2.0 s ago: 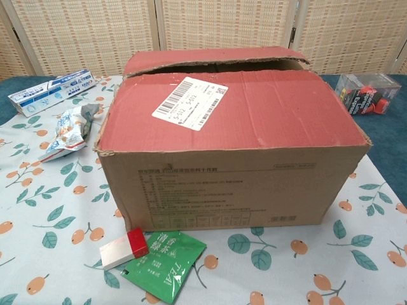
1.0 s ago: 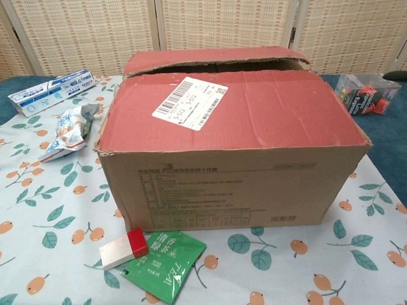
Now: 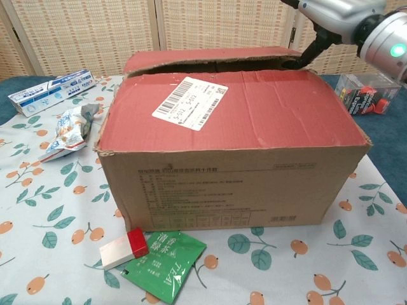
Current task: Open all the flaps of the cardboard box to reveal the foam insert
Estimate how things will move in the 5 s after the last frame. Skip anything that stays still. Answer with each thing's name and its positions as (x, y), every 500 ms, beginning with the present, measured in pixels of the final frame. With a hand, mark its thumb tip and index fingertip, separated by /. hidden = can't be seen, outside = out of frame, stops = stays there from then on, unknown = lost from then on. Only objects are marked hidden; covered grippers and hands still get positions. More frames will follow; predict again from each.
cardboard box with red flaps: (231, 139) (231, 139) (231, 139) (231, 139) (231, 139) (231, 139) (231, 139) (230, 140) (228, 141) (228, 142) (228, 156)
right robot hand: (283, 65)/(268, 0) (271, 23)/(262, 0) (275, 2)/(265, 0) (271, 11)/(259, 0) (291, 36)/(266, 2) (306, 38)/(278, 14) (322, 48)/(284, 33) (331, 42)/(283, 32) (343, 2)/(300, 7) outside outside

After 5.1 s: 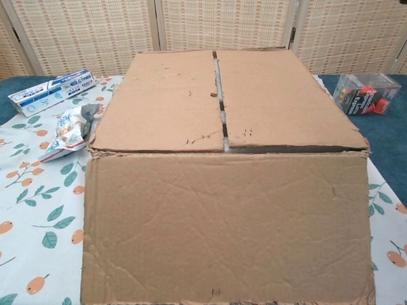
cardboard box with red flaps: (228, 159) (228, 159) (228, 159) (228, 159) (230, 159) (239, 158) (245, 158) stops
right robot hand: outside (267, 79)/(289, 67) (200, 99)/(225, 80) (197, 111)/(220, 93) (203, 113)/(223, 99) (228, 95)/(242, 83) (260, 48)/(276, 37) (302, 8)/(321, 0) outside outside outside

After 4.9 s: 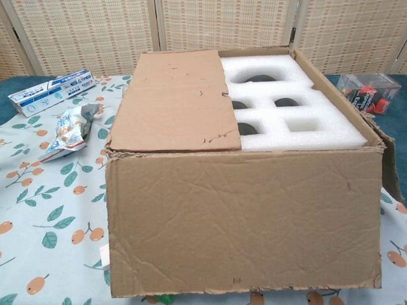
cardboard box with red flaps: (245, 158) (245, 158) (245, 158) (245, 158) (245, 158) (245, 158) (245, 158) (245, 158) (245, 158) (242, 157) (237, 156)
left robot hand: outside (114, 21)/(139, 61) (160, 38)/(179, 76) (203, 59)/(212, 94) (218, 58)/(222, 93) (226, 53)/(233, 87) (222, 57)/(229, 92) (220, 63)/(228, 95) (218, 65)/(228, 93) (200, 38)/(214, 61) (160, 1)/(180, 17)

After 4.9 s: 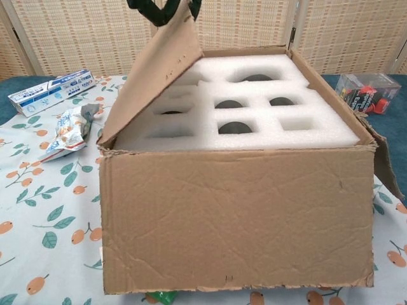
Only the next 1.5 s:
left robot hand: (175, 1)/(193, 20) (116, 0)/(142, 7) outside outside

